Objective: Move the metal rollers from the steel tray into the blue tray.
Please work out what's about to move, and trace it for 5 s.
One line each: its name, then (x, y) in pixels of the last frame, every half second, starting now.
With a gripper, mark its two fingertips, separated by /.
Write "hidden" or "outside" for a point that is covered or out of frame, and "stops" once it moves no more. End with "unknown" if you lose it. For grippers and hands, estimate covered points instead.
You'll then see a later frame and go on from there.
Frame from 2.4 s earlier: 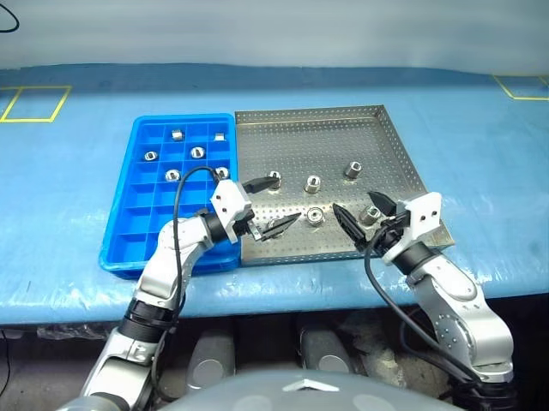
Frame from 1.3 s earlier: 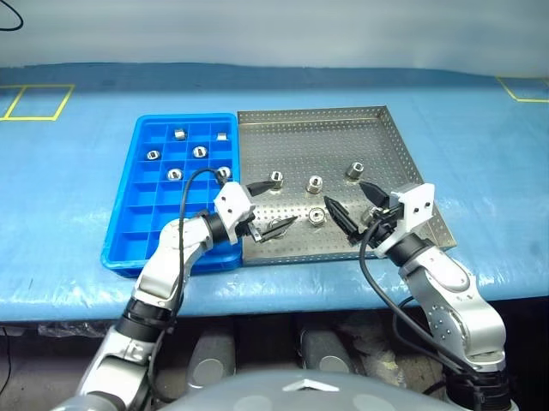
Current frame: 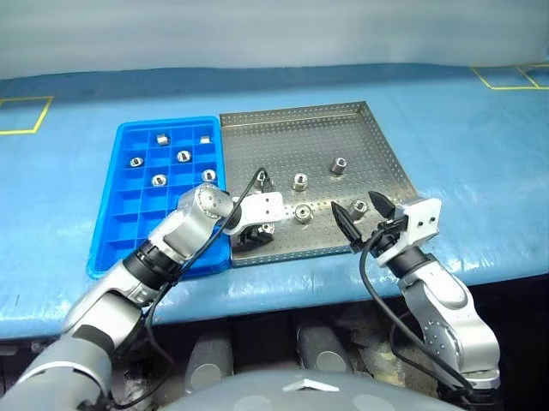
metal roller: (265, 228) hidden hidden (158, 182) (156, 190) (142, 198) (127, 205) (125, 206) hidden (183, 181) (185, 174)
metal roller: (262, 179) (274, 180) (289, 180) (294, 181) (287, 180) (271, 180) (262, 180) (258, 170) hidden hidden hidden
metal roller: (299, 182) (312, 184) (326, 188) (331, 189) (325, 187) (310, 183) (300, 182) (299, 182) hidden hidden hidden
metal roller: (303, 213) (314, 216) (327, 219) (331, 220) (326, 219) (312, 216) (304, 214) (303, 214) hidden hidden hidden
metal roller: (358, 209) (372, 215) (388, 223) (392, 225) hidden (364, 212) (358, 210) (358, 209) (389, 224) (406, 233) (410, 235)
metal roller: (339, 165) hidden hidden (376, 177) (368, 175) (350, 169) (340, 166) (339, 165) (373, 178) (391, 185) (395, 187)
left gripper: (265, 177)/(273, 238) (225, 197)/(237, 208) (170, 175)/(181, 178) (150, 173)/(164, 172) (206, 142)/(236, 148) (249, 147)/(281, 154) (255, 170)/(277, 179) (253, 165)/(270, 172) (201, 167)/(215, 167) (170, 200)/(182, 202) (163, 195)/(195, 196)
right gripper: (331, 201)/(368, 192) (316, 196)/(350, 183) (297, 192)/(328, 176) (291, 193)/(320, 177) (301, 194)/(333, 179) (317, 198)/(352, 187) (324, 199)/(360, 190) (321, 195)/(356, 185) (290, 190)/(319, 176) (276, 193)/(303, 177) (277, 195)/(304, 178)

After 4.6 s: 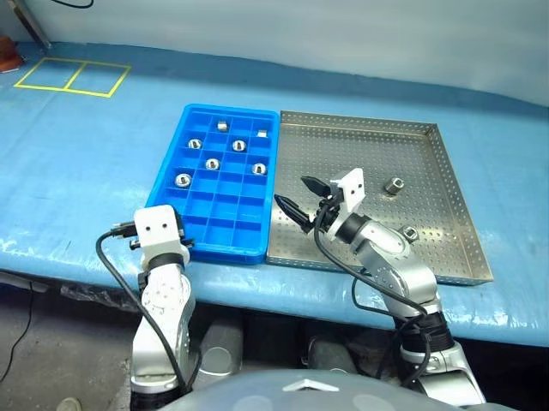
metal roller: (183, 181) (186, 172) (151, 185) (126, 198) (117, 202) (110, 205) (141, 188) (155, 182) stops
metal roller: hidden hidden (144, 237) (120, 252) (114, 256) (110, 261) (136, 241) (148, 233) (150, 231) (146, 233) (145, 233)
metal roller: hidden hidden (321, 186) (295, 181) (290, 180) (290, 174) (208, 137) hidden hidden hidden (180, 204)
metal roller: hidden hidden (322, 218) (299, 213) (295, 212) (293, 213) (315, 219) (325, 218) (329, 216) (326, 215) (321, 215)
metal roller: (408, 235) (410, 235) hidden (353, 207) (349, 205) (344, 204) hidden (385, 222) (387, 222) (385, 221) (383, 220)
metal roller: (394, 186) (395, 187) (363, 173) (334, 164) (328, 163) (323, 162) (351, 170) (365, 174) (369, 175) (366, 174) (365, 174)
left gripper: (165, 208)/(177, 211) (163, 192)/(199, 193) (252, 144)/(288, 155) (282, 171)/(309, 183) (282, 170)/(308, 179) (285, 170)/(299, 177) (203, 137)/(220, 139) (185, 179)/(199, 180) (183, 178)/(218, 179) (207, 172)/(245, 183) (236, 184)/(267, 209)
right gripper: (274, 194)/(301, 177) (278, 195)/(305, 178) (314, 196)/(347, 185) (333, 202)/(369, 196) (335, 200)/(372, 194) (332, 202)/(370, 195) (306, 196)/(338, 184) (296, 200)/(327, 186) (296, 199)/(326, 186) (304, 206)/(331, 195) (311, 218)/(330, 208)

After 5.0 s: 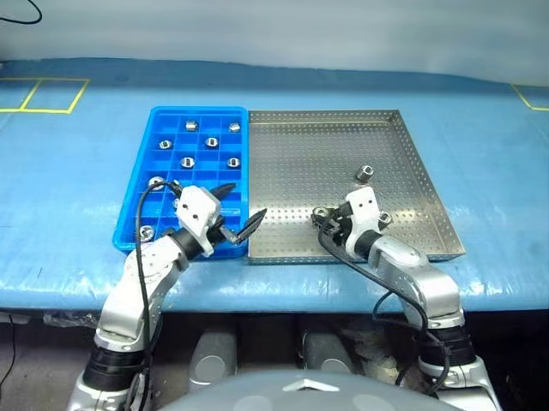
metal roller: (156, 183) (198, 172) (246, 158) (278, 158) (285, 158) (271, 157) (253, 157) (249, 158) (250, 158) (218, 164) (152, 183)
metal roller: (145, 233) (180, 218) (222, 199) (252, 194) (256, 193) (244, 195) (228, 197) (224, 198) (226, 197) hidden (140, 234)
metal roller: (180, 204) hidden hidden hidden (296, 185) (284, 184) (267, 183) (263, 183) (265, 183) (235, 188) (176, 202)
metal roller: (321, 215) (289, 193) (255, 169) (278, 159) (294, 155) (307, 165) (306, 168) (301, 170) (298, 173) (263, 172) (204, 177)
metal roller: (383, 220) (419, 249) (462, 283) (491, 318) (495, 323) (484, 308) (469, 290) (465, 286) (466, 287) hidden (376, 220)
metal roller: (365, 174) (410, 198) (463, 228) (500, 260) (506, 265) (492, 251) (472, 234) (467, 230) (468, 231) (433, 209) (361, 174)
left gripper: (236, 184)/(267, 209) (212, 196)/(248, 218) (190, 211)/(230, 229) (193, 204)/(233, 223) (194, 200)/(235, 219) (210, 191)/(247, 214) (216, 191)/(252, 214) (215, 188)/(251, 211) (214, 182)/(250, 205) (239, 173)/(272, 197) (256, 167)/(288, 194)
right gripper: (311, 218)/(330, 208) (280, 197)/(297, 187) (246, 174)/(263, 163) (269, 164)/(287, 155) (285, 160)/(303, 151) (298, 168)/(316, 159) (297, 172)/(316, 163) (297, 170)/(317, 161) (300, 166)/(323, 158) (344, 163)/(378, 158) (372, 189)/(405, 185)

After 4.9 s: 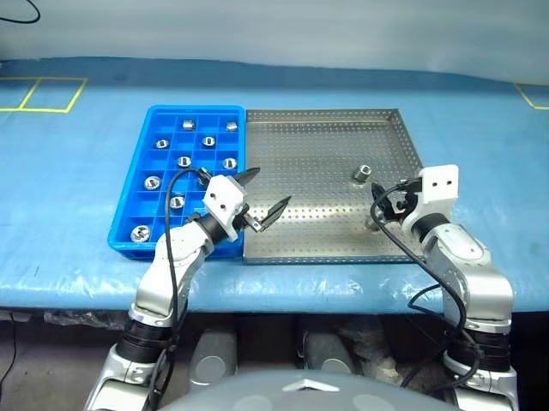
metal roller: (153, 182) (151, 184) (157, 181) (180, 173) (218, 163) (258, 158) (261, 158) (231, 162) (201, 165) (147, 184) (151, 182)
metal roller: (141, 234) (139, 234) (144, 231) hidden (211, 200) (232, 196) (236, 196) (209, 204) (183, 212) (136, 236) (140, 233)
metal roller: (177, 202) (175, 203) hidden (206, 192) (235, 186) (272, 183) (287, 183) hidden hidden (172, 205) (175, 204)
metal roller: (204, 177) hidden (210, 179) (230, 176) (265, 173) hidden hidden hidden (251, 173) (199, 180) (204, 180)
metal roller: (376, 220) (378, 219) (347, 170) (290, 165) (262, 186) (265, 197) (278, 195) hidden hidden hidden hidden
metal roller: (361, 174) (359, 173) hidden (395, 187) (431, 208) (475, 238) (494, 252) hidden hidden (355, 171) (361, 172)
left gripper: (260, 168)/(291, 196) (239, 164)/(274, 185) (227, 172)/(262, 192) (207, 182)/(244, 201) (190, 193)/(230, 209) (184, 192)/(225, 208) (197, 186)/(236, 204) (223, 178)/(258, 199) (250, 170)/(281, 194) (256, 170)/(288, 195) (245, 175)/(278, 198)
right gripper: (373, 183)/(408, 181) (365, 212)/(390, 203) (331, 171)/(355, 163) (277, 170)/(297, 157) (252, 195)/(268, 178) (255, 206)/(271, 188) (285, 198)/(303, 184) (327, 184)/(351, 176) (369, 170)/(400, 169) (363, 165)/(392, 164) (355, 164)/(383, 159)

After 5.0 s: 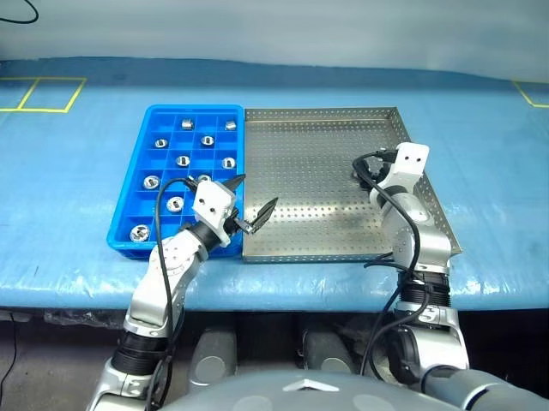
metal roller: (151, 182) (158, 180) (160, 179) (162, 178) (177, 172) (210, 164) (256, 157) (251, 157) (234, 160) (177, 173) (144, 185)
metal roller: (140, 233) (146, 229) (147, 229) (149, 228) hidden hidden (230, 196) (226, 197) (212, 202) (163, 221) (134, 237)
metal roller: (175, 204) (181, 202) (182, 202) hidden (204, 193) (227, 190) (268, 184) (264, 184) (260, 184) hidden (169, 206)
metal roller: (204, 180) (211, 178) (213, 178) (213, 177) (227, 175) (258, 173) (301, 173) (297, 172) (281, 172) (229, 175) (196, 181)
metal roller: hidden hidden hidden hidden (220, 223) (241, 221) (276, 216) (273, 216) (269, 216) hidden hidden
metal roller: (361, 172) hidden (365, 170) hidden hidden hidden hidden hidden (293, 202) (255, 201) hidden
left gripper: (245, 175)/(278, 198) (240, 175)/(274, 197) (236, 175)/(270, 196) (231, 174)/(266, 195) (206, 181)/(244, 201) (191, 190)/(231, 208) (189, 189)/(228, 207) (205, 182)/(243, 204) (221, 174)/(256, 198) (247, 162)/(280, 187) (252, 173)/(282, 198)
right gripper: (355, 164)/(383, 159) (359, 168)/(379, 164) (357, 169)/(375, 164) (342, 167)/(358, 161) (293, 166)/(304, 159) (269, 173)/(278, 164) (273, 183)/(280, 174) (292, 192)/(297, 182) (300, 196)/(314, 183) (328, 188)/(349, 181) (330, 193)/(363, 183)

